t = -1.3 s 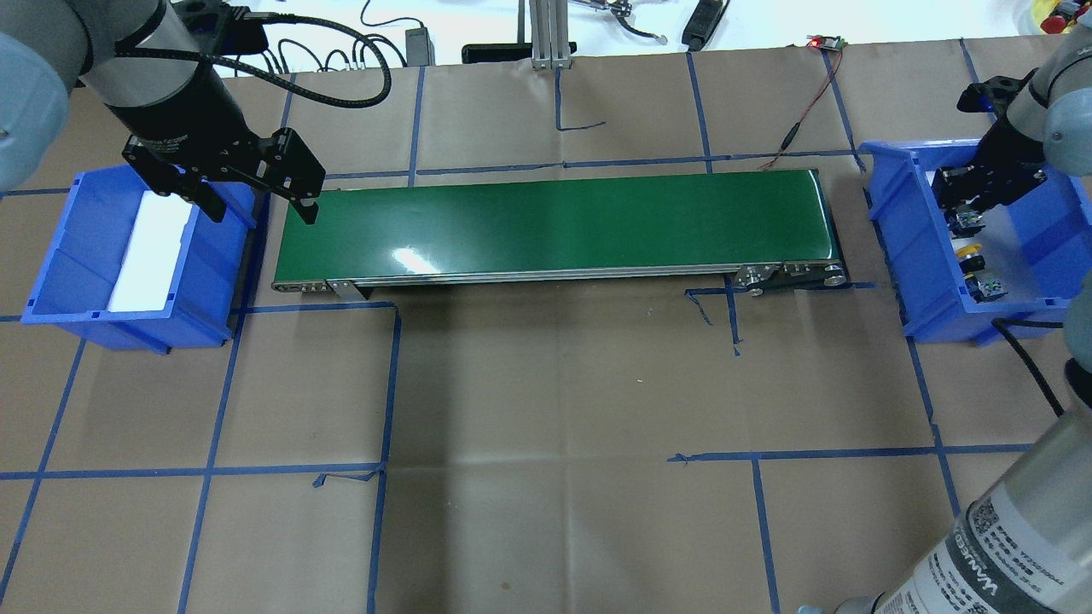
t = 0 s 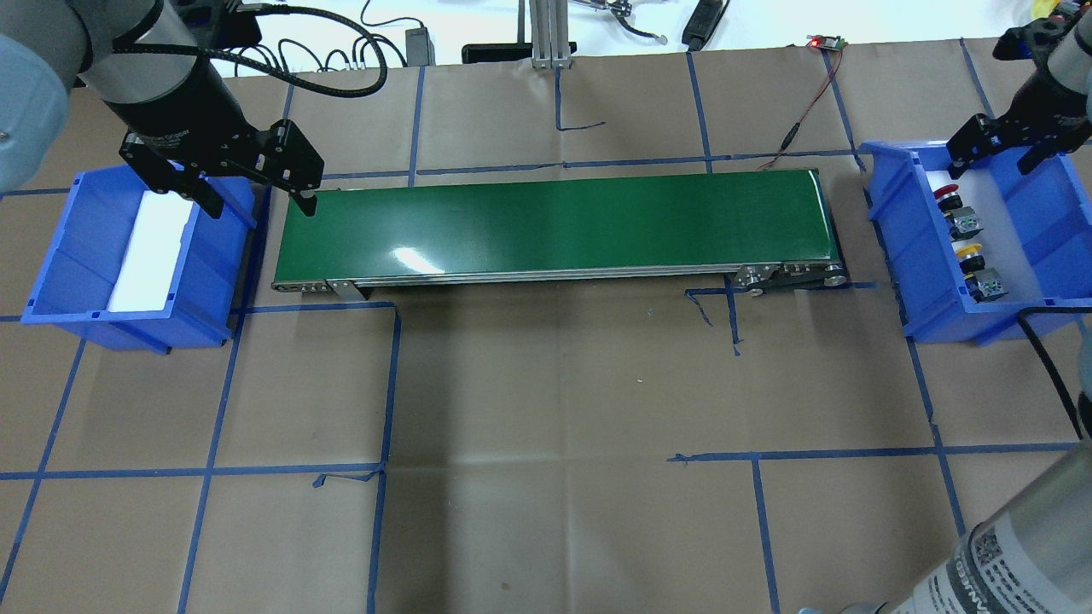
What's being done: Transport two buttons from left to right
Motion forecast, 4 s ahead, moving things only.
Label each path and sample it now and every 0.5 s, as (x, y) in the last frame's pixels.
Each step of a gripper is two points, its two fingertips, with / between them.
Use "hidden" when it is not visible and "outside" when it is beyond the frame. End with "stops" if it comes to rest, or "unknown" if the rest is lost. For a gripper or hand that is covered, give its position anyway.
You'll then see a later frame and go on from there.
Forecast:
robot's right gripper: (962, 163)/(1029, 160) (931, 107)/(1011, 111) (784, 112)/(874, 110) (758, 171)/(853, 174) (759, 205)/(854, 209) stops

